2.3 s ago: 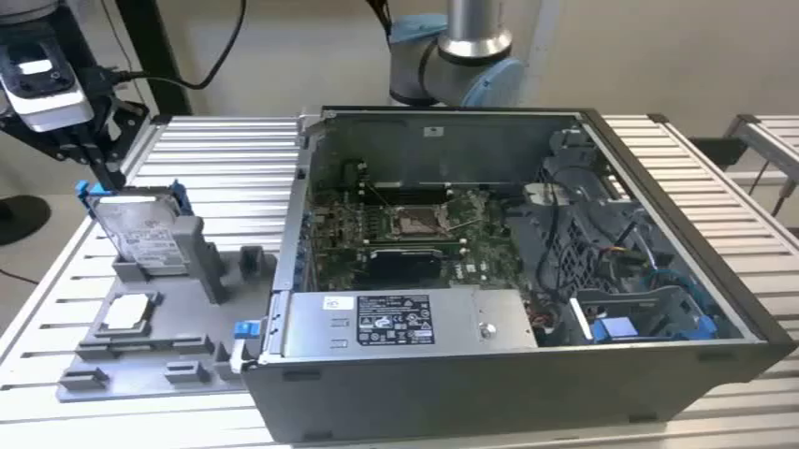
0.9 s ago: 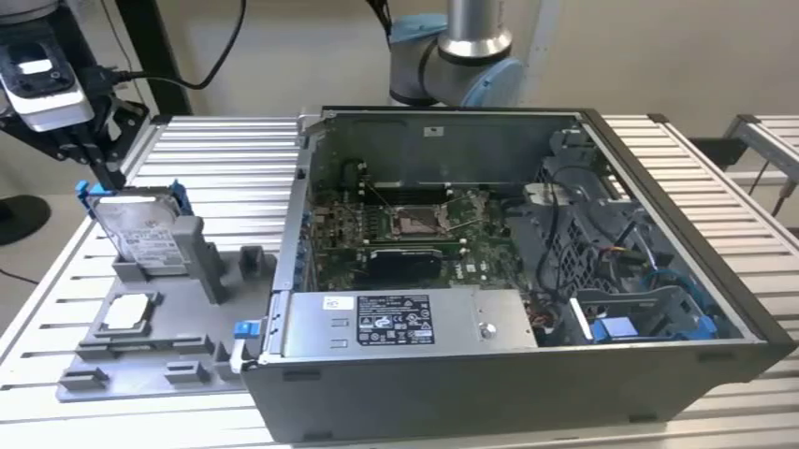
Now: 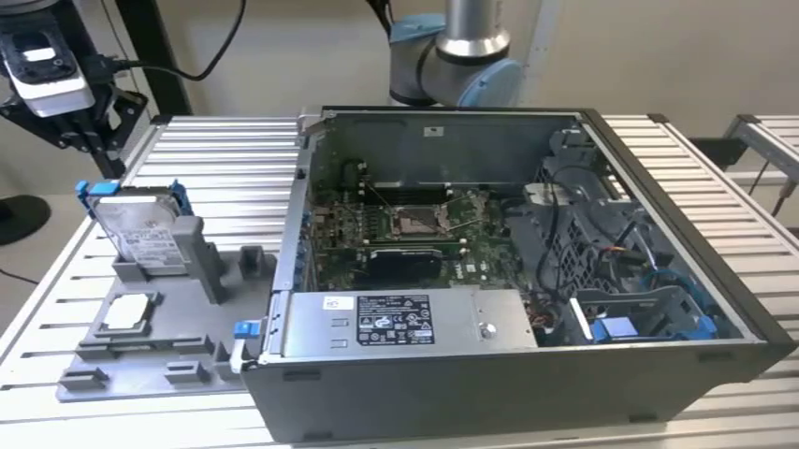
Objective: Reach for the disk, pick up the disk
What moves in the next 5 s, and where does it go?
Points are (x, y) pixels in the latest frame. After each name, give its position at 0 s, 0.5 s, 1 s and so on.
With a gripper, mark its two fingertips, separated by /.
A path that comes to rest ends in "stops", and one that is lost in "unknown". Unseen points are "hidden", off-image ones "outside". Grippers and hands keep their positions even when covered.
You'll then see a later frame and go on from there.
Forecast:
gripper: (117, 174)/(117, 174) (100, 174)/(100, 174) (97, 174)/(97, 174) stops

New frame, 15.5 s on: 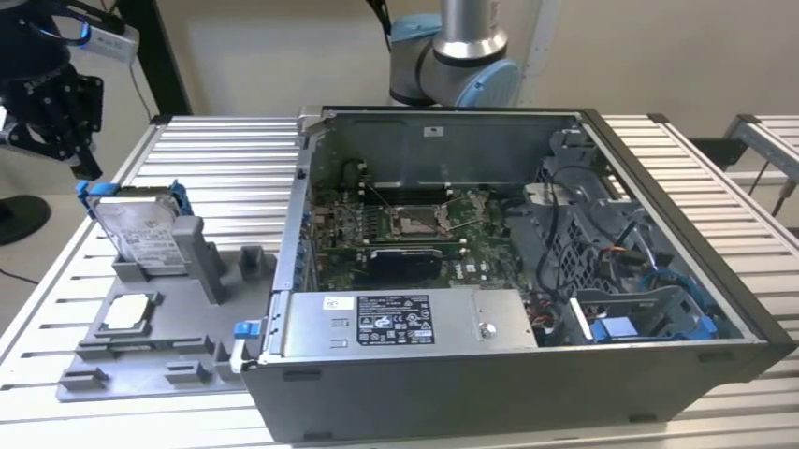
gripper: (92, 177)/(92, 177) (92, 176)/(92, 176) (91, 176)/(91, 176) (91, 177)/(91, 177) (91, 177)/(91, 177) (91, 177)/(91, 177) (97, 144)/(72, 194) (97, 144)/(71, 194) (97, 144)/(71, 194) (98, 144)/(72, 194) (101, 148)/(76, 198)

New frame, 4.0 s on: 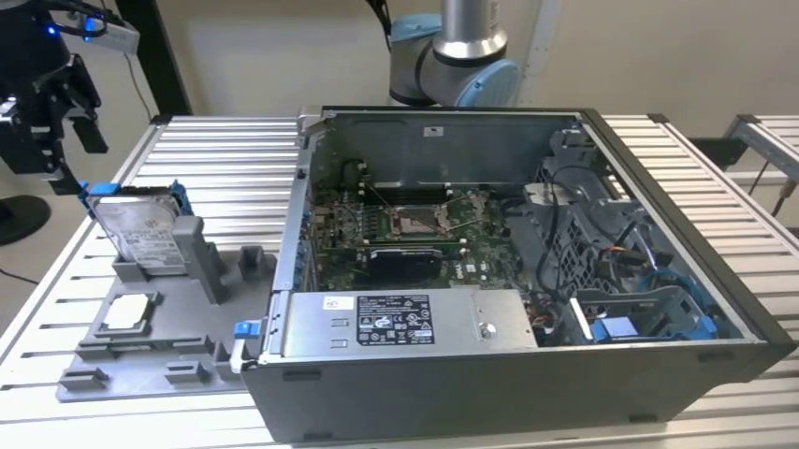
gripper: (97, 144)/(71, 194) (98, 144)/(72, 194) (101, 148)/(76, 198) (106, 154)/(80, 204) (110, 159)/(84, 209) (115, 165)/(90, 215) (120, 169)/(94, 219) (123, 175)/(98, 225) (126, 180)/(101, 230) (129, 184)/(104, 235) (132, 188)/(108, 238)

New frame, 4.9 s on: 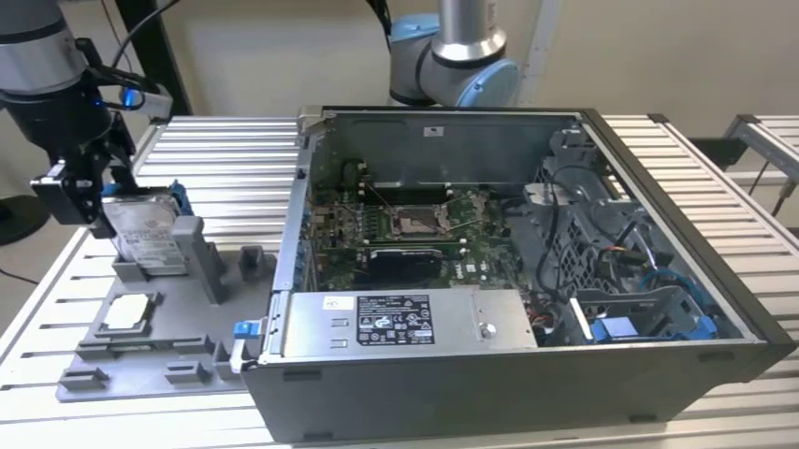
gripper: (131, 187)/(107, 237) (134, 190)/(110, 240) (136, 192)/(112, 242) (137, 194)/(114, 244) (138, 196)/(115, 246) (138, 196)/(115, 246) (138, 197)/(116, 247) (138, 197)/(116, 247) (132, 228)/(132, 228) stops

